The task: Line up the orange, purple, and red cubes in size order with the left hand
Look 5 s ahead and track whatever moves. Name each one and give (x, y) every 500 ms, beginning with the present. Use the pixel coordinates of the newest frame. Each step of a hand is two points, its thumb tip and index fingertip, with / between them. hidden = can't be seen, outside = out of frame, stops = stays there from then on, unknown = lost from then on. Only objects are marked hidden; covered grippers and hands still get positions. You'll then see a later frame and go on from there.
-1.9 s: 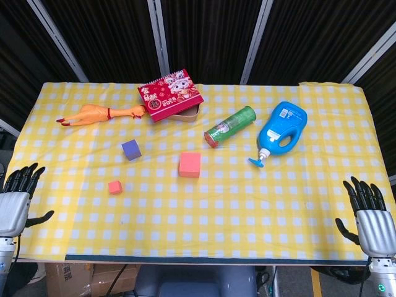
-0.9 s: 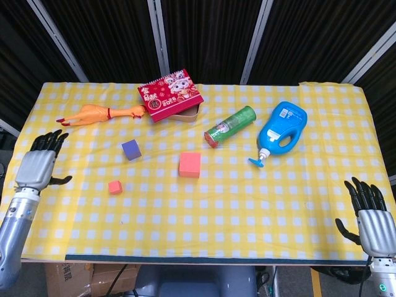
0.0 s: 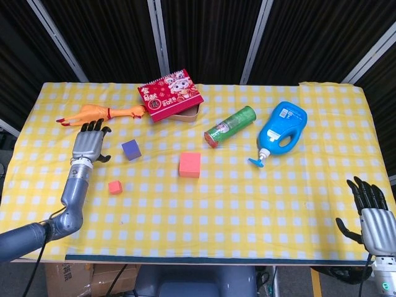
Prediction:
purple cube: (131, 150) (131, 150) (131, 150) (131, 150) (134, 152) (152, 154) (161, 159) (170, 162) (173, 163) (174, 166) (174, 168)
left hand: (110, 157)/(111, 131) (126, 158)/(124, 135) (130, 158)/(128, 136) (131, 160)/(129, 139) (133, 160)/(132, 142) (148, 161)/(152, 144) (157, 166)/(162, 149) (166, 169)/(171, 152) (170, 171)/(175, 154) (171, 173)/(176, 157) (170, 176)/(176, 158)

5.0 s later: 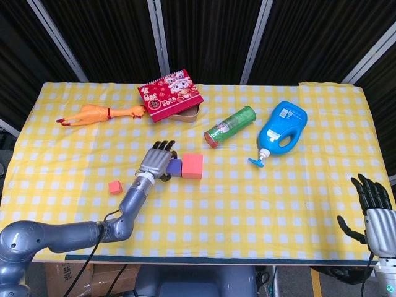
small red-orange cube: (115, 187) (115, 187) (115, 187) (115, 187) (115, 187) (116, 186) (123, 180) (143, 169) (154, 167) (158, 167) (160, 167)
left hand: (170, 176)/(176, 158) (165, 178)/(171, 158) (121, 184)/(127, 161) (106, 197)/(109, 175) (109, 197)/(110, 179) (115, 195)/(115, 180) (121, 187)/(122, 173) (141, 176)/(144, 163) (152, 173)/(156, 160) (156, 173)/(160, 161) (158, 173)/(162, 161)

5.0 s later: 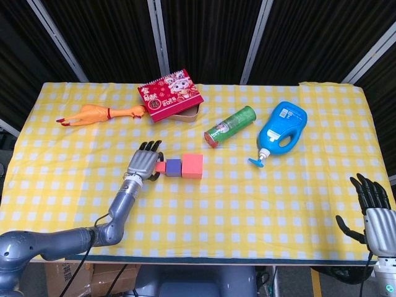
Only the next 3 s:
left hand: (158, 173)/(162, 161) (157, 178)/(162, 160) (143, 179)/(148, 164) (149, 181)/(155, 166) (152, 181)/(158, 167) (152, 182)/(157, 166) (145, 181)/(150, 163)

